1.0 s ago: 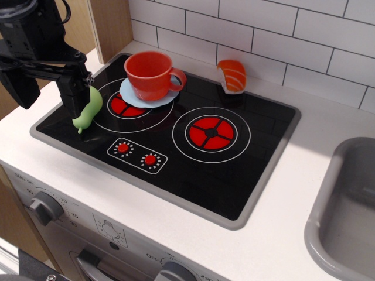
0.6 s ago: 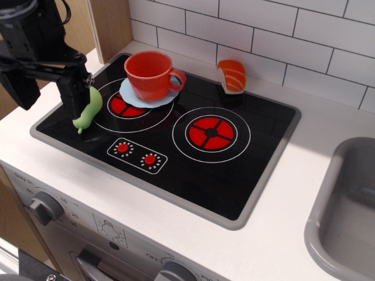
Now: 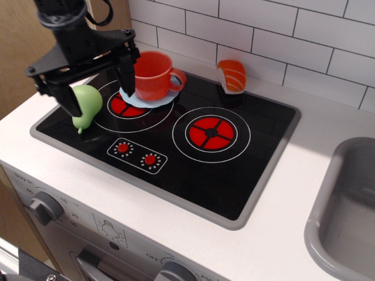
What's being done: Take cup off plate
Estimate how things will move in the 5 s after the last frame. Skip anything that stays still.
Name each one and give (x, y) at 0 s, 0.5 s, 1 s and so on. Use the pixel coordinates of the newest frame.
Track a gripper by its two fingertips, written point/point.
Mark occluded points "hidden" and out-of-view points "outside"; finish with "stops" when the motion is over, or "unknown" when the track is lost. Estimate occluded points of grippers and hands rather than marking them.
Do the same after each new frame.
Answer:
red cup: (153, 76) (153, 76) (153, 76) (152, 75) (152, 74) (153, 72) (156, 83) (189, 130) (197, 142) stops
black robot gripper: (77, 116)/(129, 95) (122, 100)/(162, 71) (154, 83)/(181, 51) (169, 82)/(189, 56) (175, 90)/(189, 73) (181, 89)/(192, 77) (187, 101)/(197, 91) (218, 157)/(231, 145) (221, 178)/(245, 162) (198, 168)/(244, 132) (188, 111)/(236, 79)

